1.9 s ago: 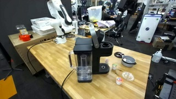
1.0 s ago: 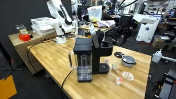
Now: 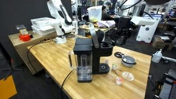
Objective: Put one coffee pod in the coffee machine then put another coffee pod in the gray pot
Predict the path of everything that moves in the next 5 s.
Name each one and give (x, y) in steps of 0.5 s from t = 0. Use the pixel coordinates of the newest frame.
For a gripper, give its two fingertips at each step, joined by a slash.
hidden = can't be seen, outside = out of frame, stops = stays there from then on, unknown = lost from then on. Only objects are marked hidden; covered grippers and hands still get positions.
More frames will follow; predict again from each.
gripper: (123, 44)/(114, 45) (130, 55)/(120, 58) (131, 57)/(121, 61) (126, 59)/(118, 62) (130, 65)/(123, 70) (130, 65)/(123, 69) (131, 67)/(126, 74) (130, 72)/(125, 79) (127, 70)/(122, 77) (124, 71)/(119, 76) (126, 78)/(121, 84)

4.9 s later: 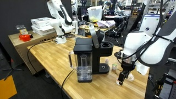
coffee pod with orange lid: (119, 81) (119, 81) (119, 81) (119, 81) (119, 81) (119, 81) (119, 81) (119, 81) (120, 80) (121, 77) (125, 68)
gripper: (125, 77)/(121, 83) (127, 78)/(124, 86) (123, 76)/(120, 83) (123, 78)/(120, 86) (123, 79)/(119, 86) (122, 78)/(119, 86) (121, 77)/(118, 84) (119, 78)/(116, 82) (119, 79)/(117, 81) (120, 75)/(120, 76) (125, 66)/(124, 67)

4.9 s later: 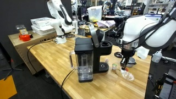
coffee pod with orange lid: (124, 71) (126, 62) (125, 52) (121, 42) (118, 38) (113, 38) (109, 38) (107, 41) (107, 41) (106, 40) (105, 39)
gripper: (124, 68)/(123, 69) (127, 61)/(126, 62) (125, 49)/(124, 50) (122, 39)/(121, 40) (118, 35)/(117, 36) (113, 36)/(112, 37) (108, 36)/(107, 37) (108, 40)/(107, 40) (107, 39)/(106, 40) (105, 37)/(104, 38) (105, 36)/(104, 37)

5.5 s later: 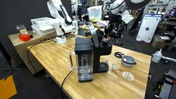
coffee pod with orange lid: (106, 39) (106, 42) stops
gripper: (106, 37)/(105, 37) (106, 40)/(105, 41) (106, 40)/(105, 42) (108, 36)/(104, 39) (113, 33)/(109, 36) (114, 34)/(109, 38) (116, 35)/(111, 39) (116, 36)/(111, 39) (117, 38)/(112, 42) (122, 44)/(117, 48) (122, 44)/(117, 48)

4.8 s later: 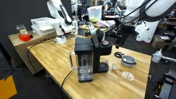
gripper: (122, 44)/(117, 48) (122, 47)/(118, 51) (121, 52)/(118, 56) (121, 55)/(118, 58) (120, 55)/(117, 58) (121, 55)/(118, 59) (120, 61)/(117, 65) (119, 62)/(116, 67) (120, 64)/(117, 68) (119, 63)/(116, 67) (117, 63)/(114, 67)

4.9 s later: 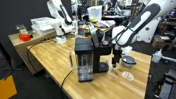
coffee pod with green lid: (114, 67) (114, 67) (114, 66) (114, 64) (117, 58) (125, 56) (130, 53) (131, 51) stops
gripper: (118, 63)/(115, 67) (117, 64)/(113, 68) (116, 65)/(114, 67) (115, 64)/(113, 66) (118, 56)/(116, 58) (127, 53)/(124, 55) (134, 51)/(131, 53) (133, 50)/(130, 50) stops

